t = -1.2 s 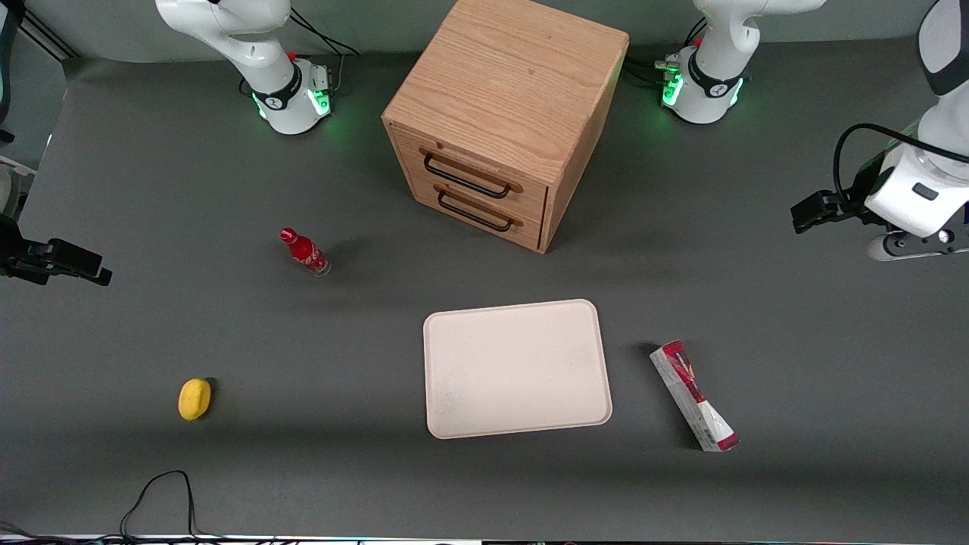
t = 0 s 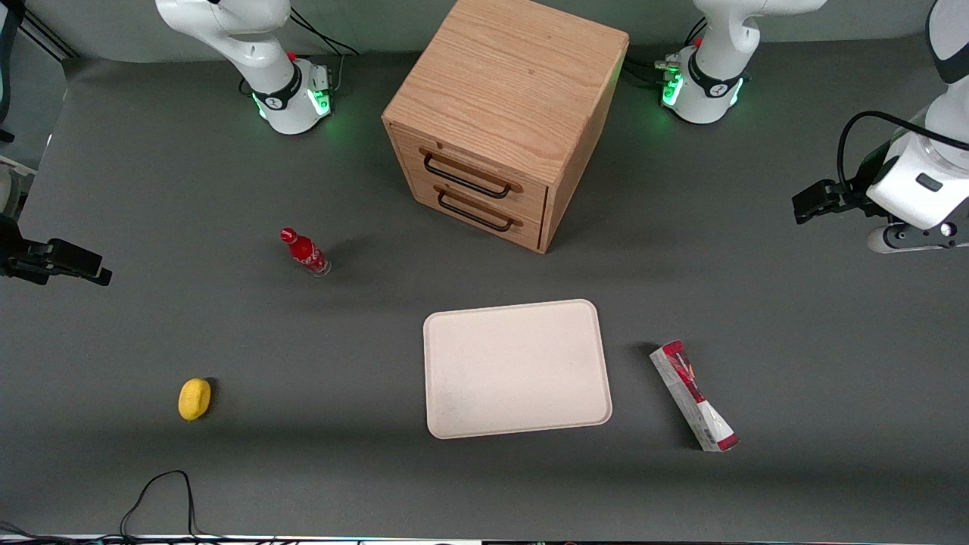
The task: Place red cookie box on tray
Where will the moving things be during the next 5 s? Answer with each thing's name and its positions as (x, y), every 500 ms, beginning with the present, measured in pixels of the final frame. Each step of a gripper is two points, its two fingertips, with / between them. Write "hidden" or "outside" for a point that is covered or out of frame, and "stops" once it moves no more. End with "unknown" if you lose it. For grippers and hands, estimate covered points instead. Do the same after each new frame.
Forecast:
red cookie box: (693, 397) (693, 397) (693, 397) (693, 397) (693, 397) (694, 396) (695, 396) (696, 395) (712, 380) (759, 304) (768, 233)
gripper: (799, 218)/(862, 212) (725, 255)/(783, 236) (707, 277)/(763, 254) (710, 316)/(761, 291) (687, 383)/(729, 361) (683, 405)/(720, 383) (682, 405)/(714, 386) (694, 397)/(697, 395) (705, 391)/(706, 390) (764, 299)/(765, 298) (770, 225)/(772, 224)

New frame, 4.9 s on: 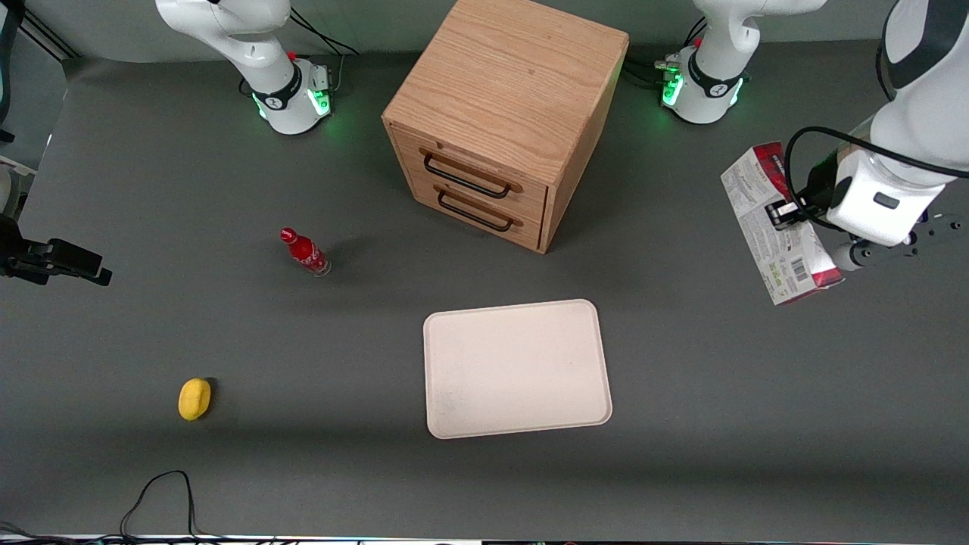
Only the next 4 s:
red cookie box: (783, 224) (728, 255) (611, 331) (590, 365) (586, 366) stops
gripper: (776, 226)/(778, 226) (724, 253)/(726, 253) (605, 332)/(606, 332) (586, 369)/(587, 369) (579, 368)/(581, 368) (574, 370)/(589, 367) (574, 366)/(620, 356) (673, 299)/(728, 290) (785, 236)/(845, 232)

